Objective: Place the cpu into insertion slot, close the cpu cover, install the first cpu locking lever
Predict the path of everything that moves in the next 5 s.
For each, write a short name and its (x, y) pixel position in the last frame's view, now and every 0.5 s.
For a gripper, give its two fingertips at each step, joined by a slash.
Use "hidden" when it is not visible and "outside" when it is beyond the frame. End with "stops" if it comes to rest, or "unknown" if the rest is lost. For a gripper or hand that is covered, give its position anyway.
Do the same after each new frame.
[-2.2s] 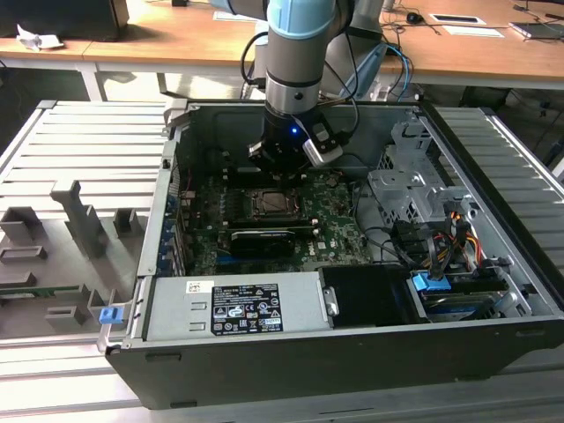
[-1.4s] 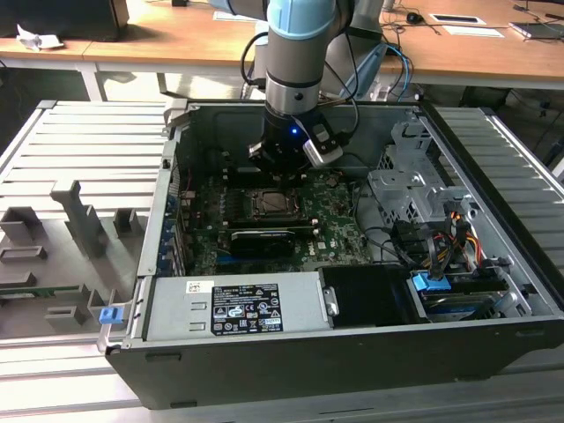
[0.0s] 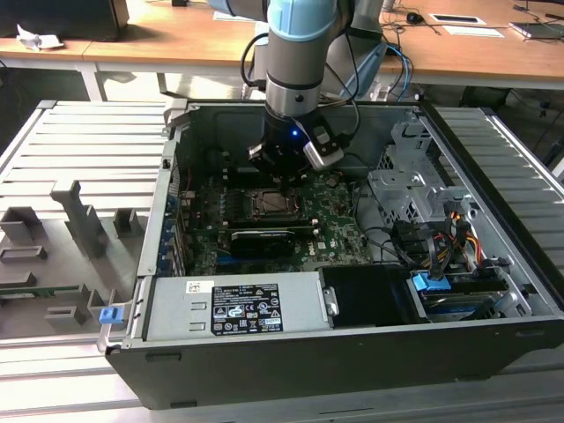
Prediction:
gripper: (282, 193)/(282, 193) (283, 186)/(282, 186) (283, 185)/(283, 185) (284, 191)/(284, 191) (285, 195)/(284, 195) (285, 195)/(285, 195) (285, 195)/(285, 195) (285, 200)/(285, 200) (286, 203)/(285, 203) stops

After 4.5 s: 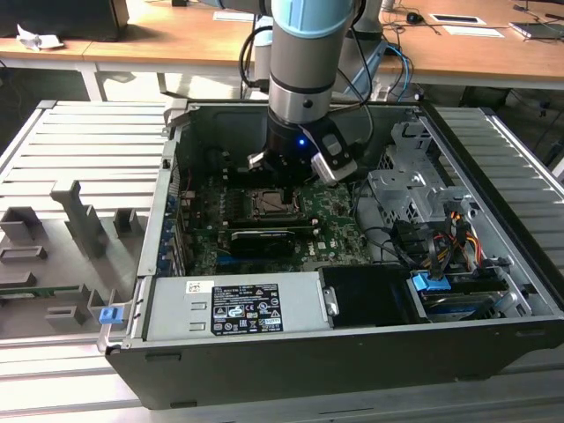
gripper: (286, 204)/(286, 204) (286, 206)/(285, 206) (285, 207)/(285, 207) (274, 209)/(274, 209) (272, 214)/(271, 214) (265, 213)/(265, 213) (259, 213)/(259, 213) (255, 215)/(255, 215) (254, 216)/(254, 216) stops

